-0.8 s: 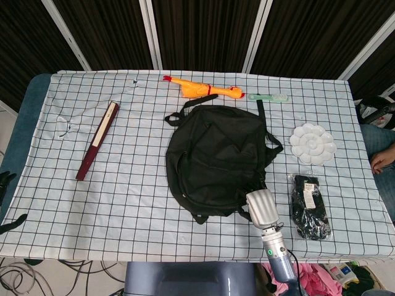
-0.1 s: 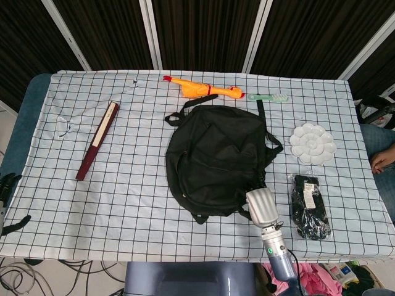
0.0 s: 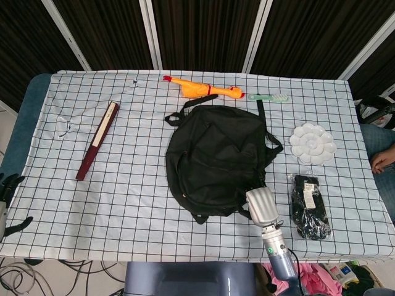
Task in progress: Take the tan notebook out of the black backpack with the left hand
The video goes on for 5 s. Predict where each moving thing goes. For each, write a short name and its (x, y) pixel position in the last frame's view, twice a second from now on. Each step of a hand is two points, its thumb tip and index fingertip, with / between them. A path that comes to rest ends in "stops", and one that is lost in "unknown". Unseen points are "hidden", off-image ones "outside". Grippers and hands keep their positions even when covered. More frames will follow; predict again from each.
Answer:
left robot hand: (33, 218)/(25, 177) (53, 220)/(51, 181) (98, 217)/(106, 182) (144, 204)/(156, 174) (168, 200)/(182, 173) (180, 202)/(194, 179) (183, 199)/(198, 177) (186, 196)/(199, 178) (191, 194)/(199, 183) (196, 190)/(199, 186) (195, 182)/(199, 178)
right robot hand: (238, 196)/(239, 187) (245, 178)/(244, 168) (252, 158)/(250, 148) (256, 147)/(253, 135) (258, 144)/(255, 133) (261, 144)/(258, 133) (263, 145)/(261, 133) (264, 145)/(262, 134) stops

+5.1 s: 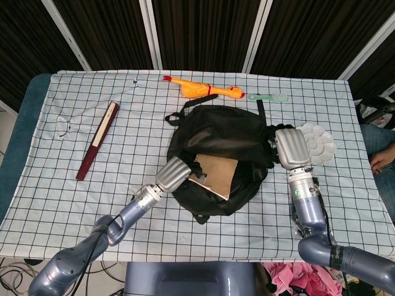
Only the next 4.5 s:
tan spiral notebook: (213, 175) (213, 168) (191, 148) (165, 128) (149, 115) (174, 116) (197, 140) (183, 173) (180, 175) (180, 175)
left robot hand: (195, 180)/(199, 176) (194, 170)/(200, 165) (170, 142)/(174, 137) (142, 116)/(144, 111) (127, 104)/(128, 99) (153, 109)/(155, 103) (175, 133)/(182, 119) (152, 166)/(166, 139) (88, 176)/(98, 147) (43, 220)/(39, 186)
right robot hand: (267, 145)/(265, 134) (270, 144)/(268, 133) (269, 149)/(267, 138) (260, 164)/(258, 153) (269, 182)/(266, 163) (308, 177)/(305, 145) (321, 168)/(320, 135) (317, 168)/(318, 134) (318, 168)/(318, 134) (328, 223)/(331, 186)

